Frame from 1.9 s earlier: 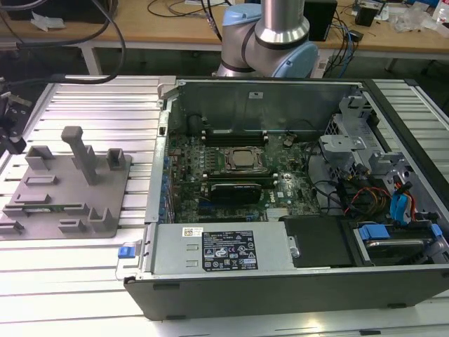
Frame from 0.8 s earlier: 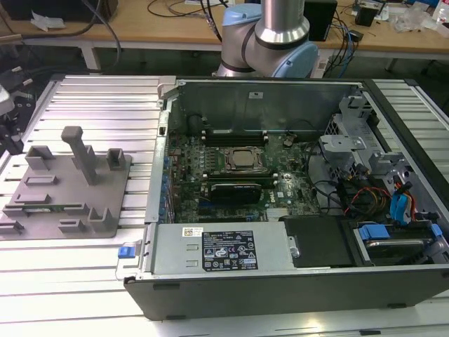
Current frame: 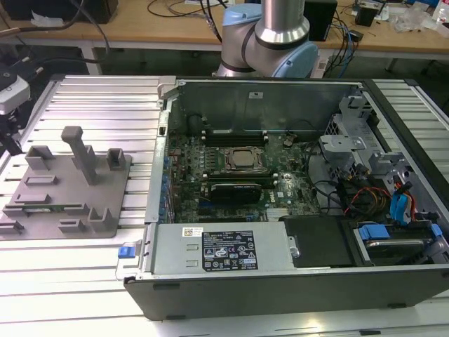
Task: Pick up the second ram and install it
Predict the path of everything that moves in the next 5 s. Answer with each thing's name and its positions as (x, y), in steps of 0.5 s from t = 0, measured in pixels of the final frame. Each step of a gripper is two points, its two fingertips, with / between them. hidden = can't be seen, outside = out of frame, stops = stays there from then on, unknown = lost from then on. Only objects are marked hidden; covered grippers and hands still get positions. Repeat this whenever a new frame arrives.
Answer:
gripper: (22, 162)/(22, 162) (21, 163)/(21, 163) (20, 163)/(20, 163) (19, 164)/(19, 164) (19, 165)/(19, 165) (20, 168)/(20, 168) (20, 170)/(20, 170) (21, 176)/(21, 176) (23, 184)/(23, 184) (24, 187)/(24, 187) (26, 192)/(26, 192)

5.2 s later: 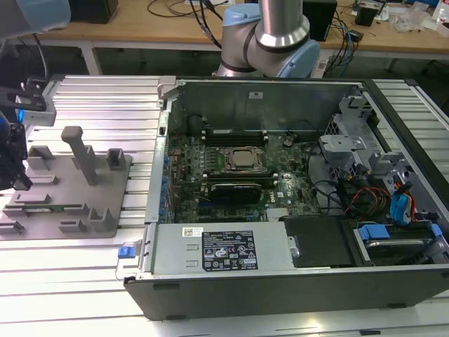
gripper: (29, 196)/(29, 196) (34, 204)/(34, 204) (35, 206)/(35, 206) (36, 209)/(36, 209) (37, 209)/(37, 209) (38, 205)/(35, 213) (38, 207)/(36, 216) (39, 210)/(37, 219) stops

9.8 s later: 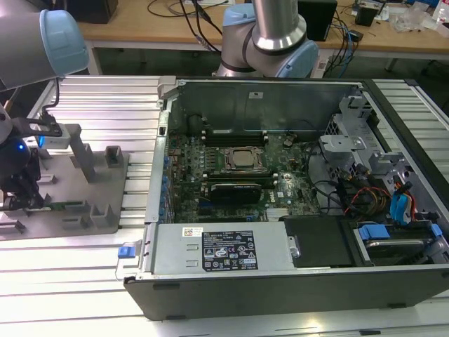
green RAM stick: (44, 206) (44, 206) (44, 206) (44, 206) (43, 205) (41, 201) (38, 197) (36, 193) (33, 190) (32, 187) (29, 182)
gripper: (39, 214)/(39, 214) (40, 214)/(40, 214) (40, 214)/(40, 214) (39, 213)/(39, 213) (39, 213)/(39, 213) (38, 211)/(38, 211) (35, 208)/(35, 208) (31, 202)/(31, 202) (28, 197)/(28, 197) (26, 194)/(26, 194) (22, 189)/(22, 189)

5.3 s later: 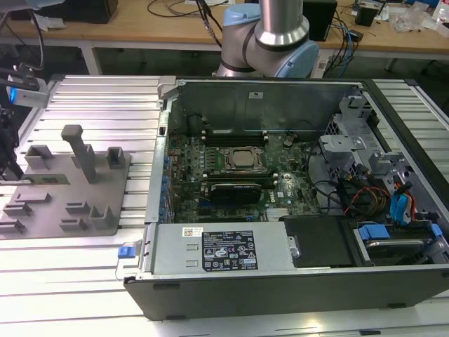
green RAM stick: (27, 180) (21, 171) (15, 162) (9, 155) (4, 145) (0, 135) (0, 128) (0, 121) (0, 117) (7, 116) (18, 116)
gripper: (20, 187)/(20, 187) (14, 179)/(14, 179) (7, 169)/(7, 169) (2, 162)/(2, 162) outside outside outside outside outside outside (12, 125)/(12, 125)

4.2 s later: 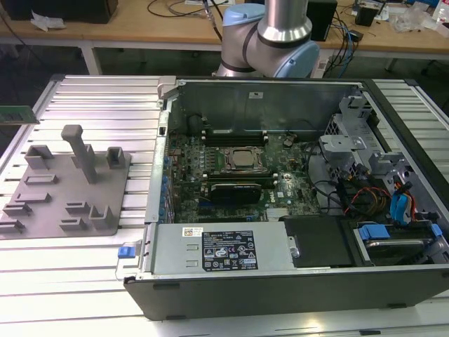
green RAM stick: (0, 116) (11, 116) (23, 116) (34, 115) (45, 115) (57, 115) (68, 115) (86, 115) (104, 115) (119, 115) (133, 115)
gripper: outside (1, 125)/(1, 125) (22, 125)/(22, 125) (33, 125)/(33, 125) (45, 125)/(45, 125) (54, 125)/(54, 125) (65, 125)/(65, 125) (82, 125)/(82, 125) (100, 125)/(100, 125) (110, 125)/(110, 125) (124, 125)/(124, 125)

